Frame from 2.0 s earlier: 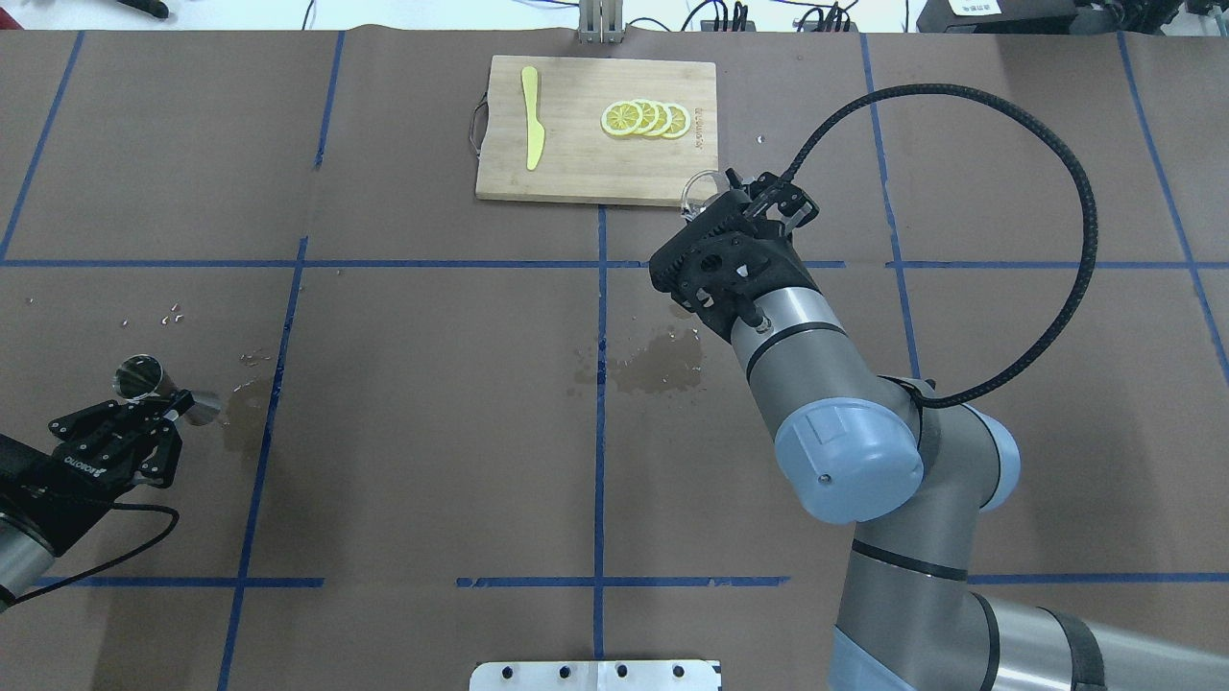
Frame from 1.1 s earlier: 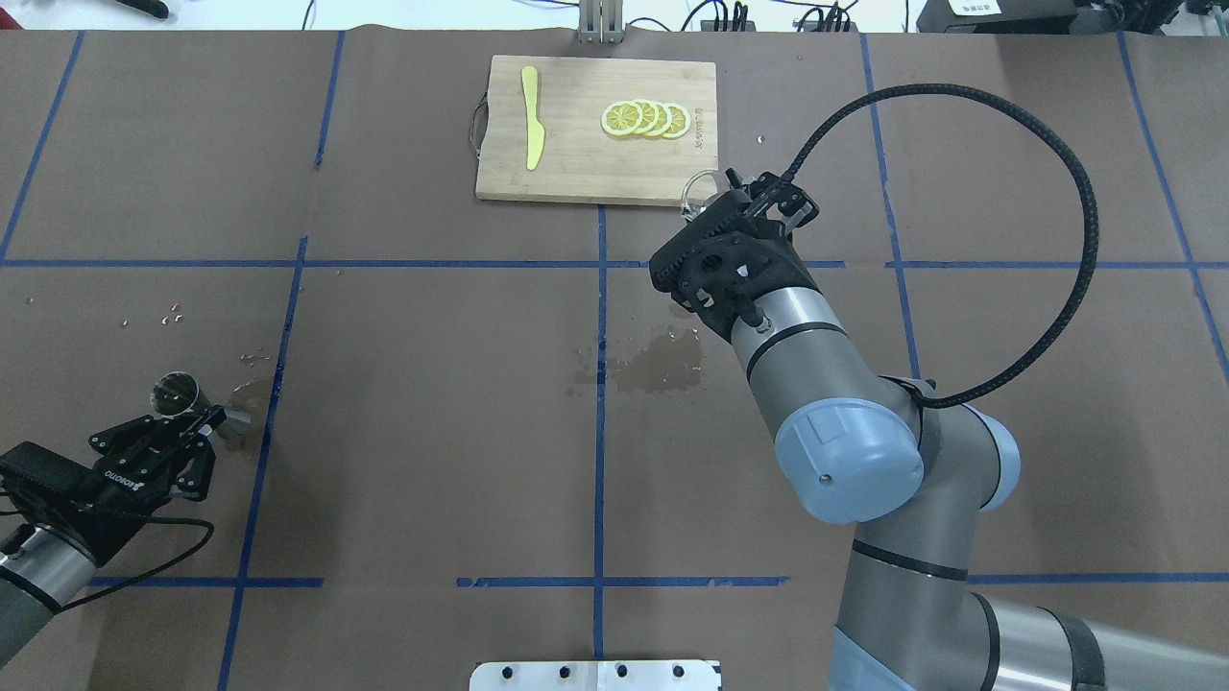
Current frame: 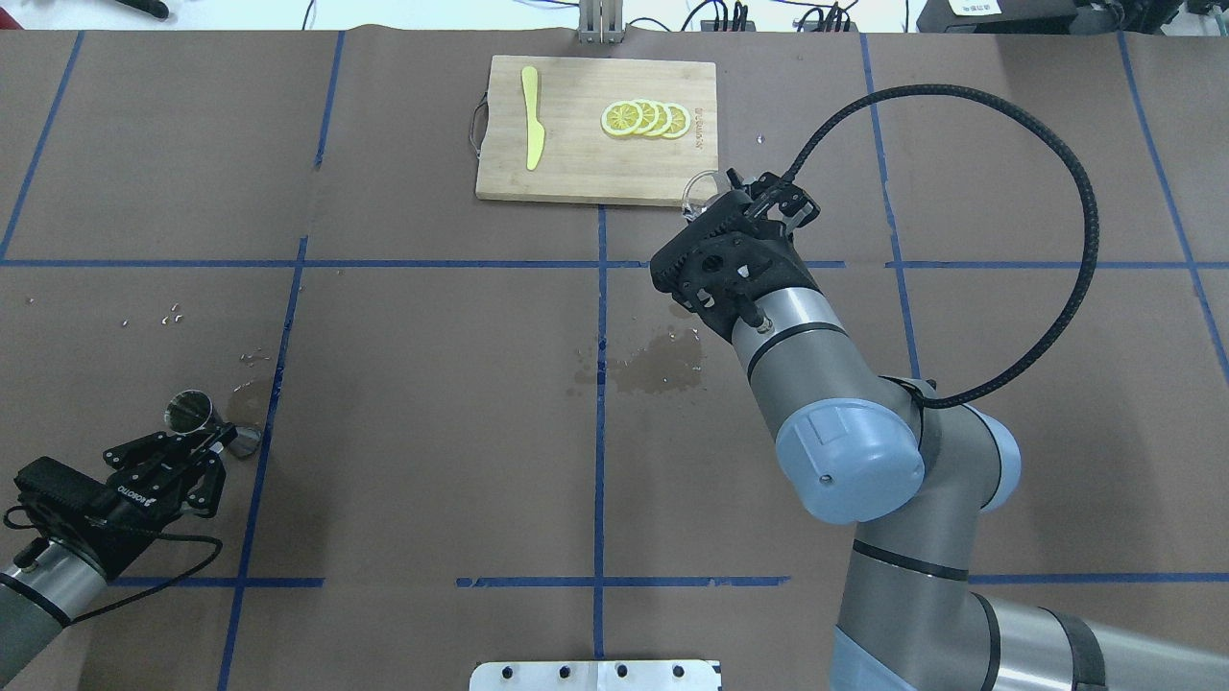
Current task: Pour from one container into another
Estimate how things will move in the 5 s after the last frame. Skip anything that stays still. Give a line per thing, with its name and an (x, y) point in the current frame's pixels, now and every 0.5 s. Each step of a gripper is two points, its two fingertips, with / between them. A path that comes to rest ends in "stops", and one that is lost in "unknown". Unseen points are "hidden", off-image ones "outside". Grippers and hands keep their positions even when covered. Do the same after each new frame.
robot's left gripper: (219, 419)/(234, 426) (222, 421)/(236, 428) (225, 421)/(239, 428) (224, 421)/(238, 428) (222, 422)/(236, 429) (220, 420)/(239, 429) (198, 416)/(249, 441) (186, 409)/(251, 439) (173, 392)/(241, 420) (158, 373)/(228, 405) (131, 302)/(199, 350)

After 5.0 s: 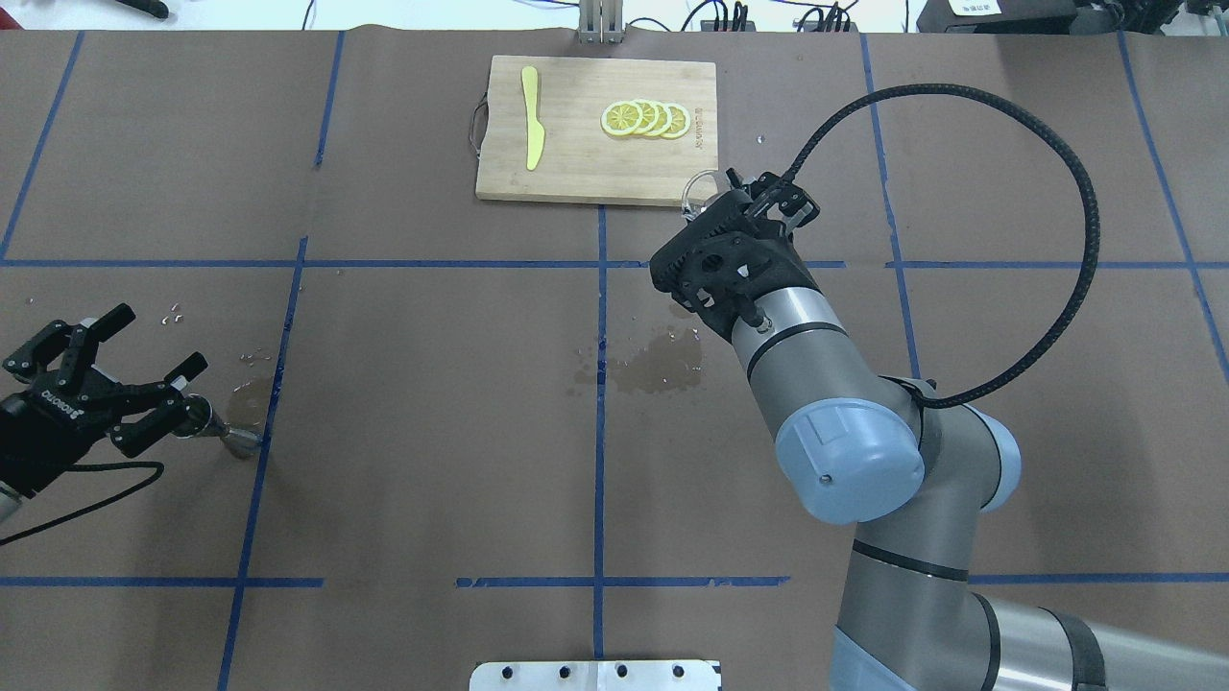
small clear glass cup: (707, 196) (708, 196) (710, 197) (711, 198) (712, 200) (712, 198) (737, 203) (827, 231) (910, 267) (934, 310) (943, 365)
robot's left gripper: (134, 310)/(202, 356) (63, 219)/(120, 285) outside outside outside outside stops
robot's right gripper: (693, 207)/(730, 175) (694, 208)/(731, 175) (697, 209)/(734, 176) (698, 209)/(736, 177) (698, 210)/(735, 178) (698, 211)/(735, 178) (711, 209)/(750, 177) (801, 233)/(845, 206) (882, 261)/(927, 245) (904, 312)/(947, 302) (916, 359)/(954, 351)

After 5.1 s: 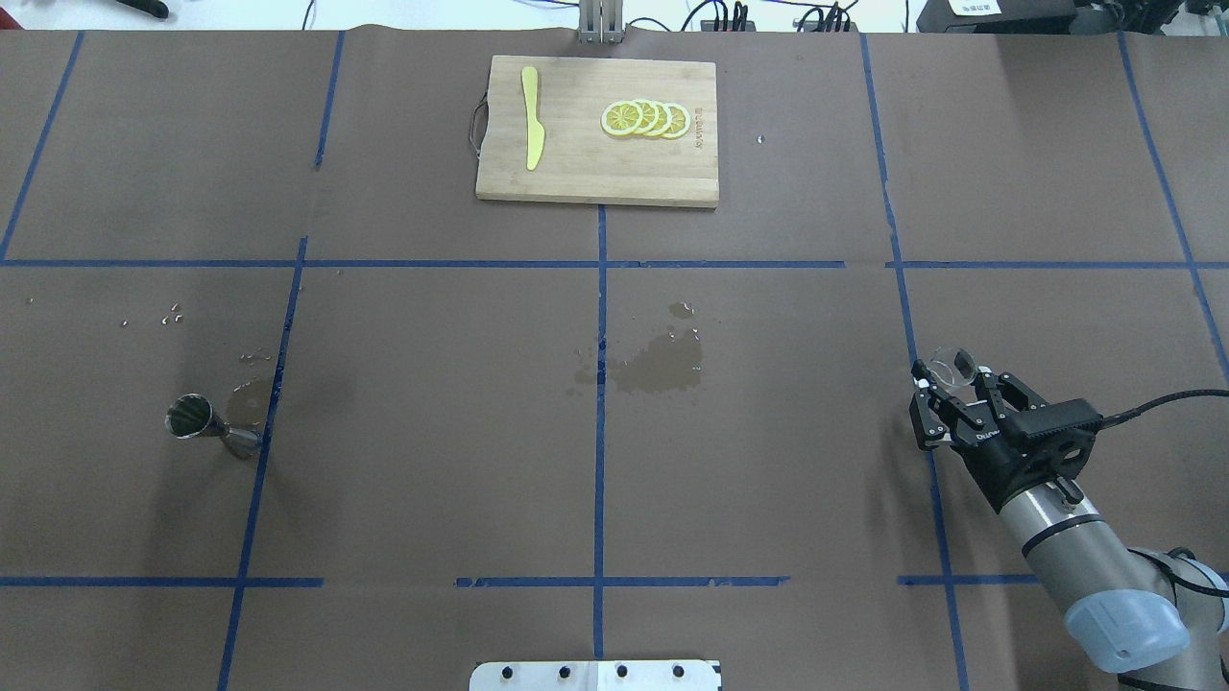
small clear glass cup: (945, 376) (943, 383) (941, 390) (940, 395) (946, 395) (951, 395) (951, 395) (922, 395) stops
robot's right gripper: (917, 364)/(955, 356) (921, 378)/(958, 369) (919, 381)/(957, 372) (911, 380)/(949, 371) (900, 389)/(966, 373) (898, 390)/(967, 373) (879, 388)/(947, 372) (865, 386)/(933, 369) (890, 382)/(959, 365) (898, 357)/(968, 340) (906, 320)/(975, 302)

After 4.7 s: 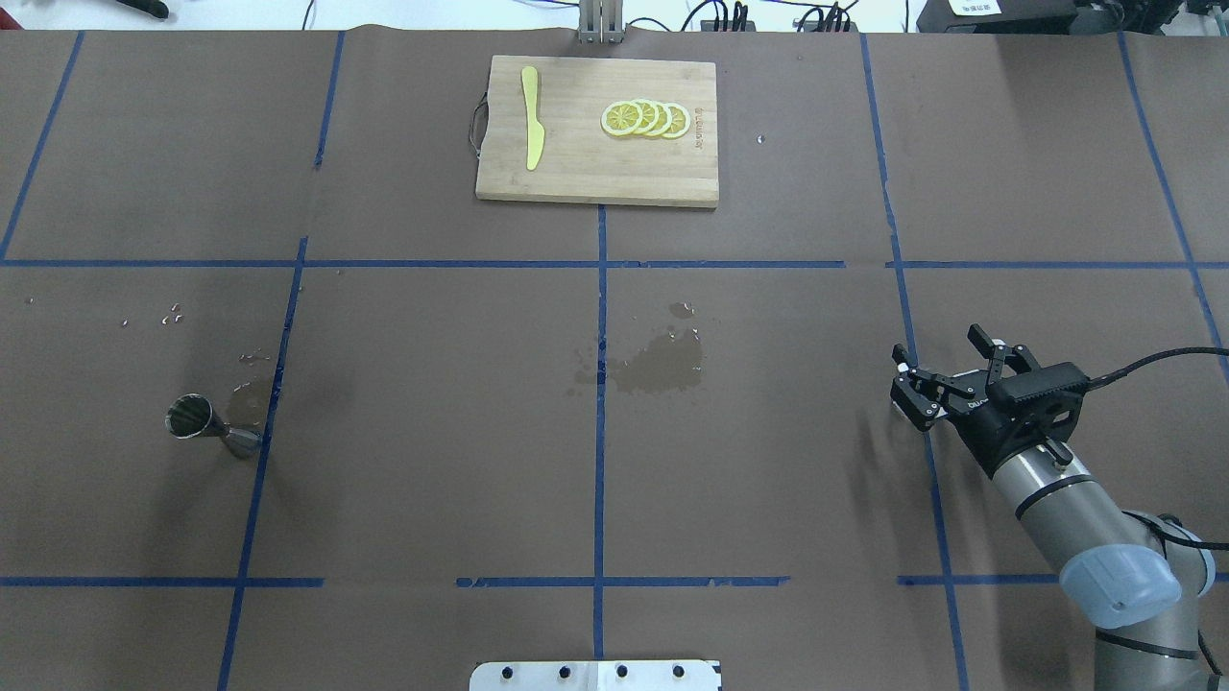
robot's right gripper: (898, 345)/(968, 327) (914, 305)/(983, 287) (969, 282)/(1036, 265) (1116, 262)/(1181, 239) outside outside outside stops

